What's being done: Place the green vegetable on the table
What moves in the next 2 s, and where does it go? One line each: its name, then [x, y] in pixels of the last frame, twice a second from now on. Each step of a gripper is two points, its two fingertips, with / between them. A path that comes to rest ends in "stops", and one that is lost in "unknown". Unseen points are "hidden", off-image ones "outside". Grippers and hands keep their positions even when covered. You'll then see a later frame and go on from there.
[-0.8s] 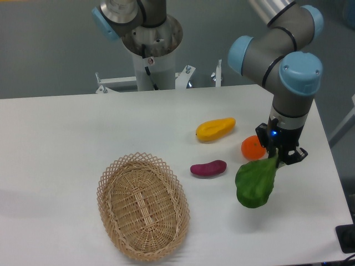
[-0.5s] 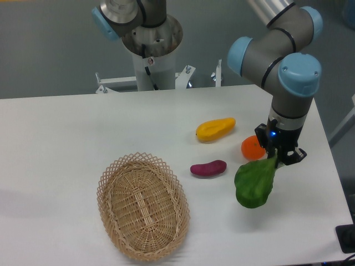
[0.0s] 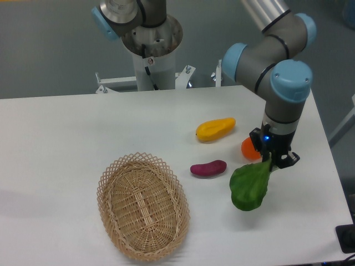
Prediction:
green leafy vegetable: [251, 184] [243, 191] [237, 198] stops
gripper: [273, 167]/[265, 161] [266, 179]/[258, 173] [256, 183]/[247, 175] [278, 189]/[253, 170] [296, 169]/[266, 150]

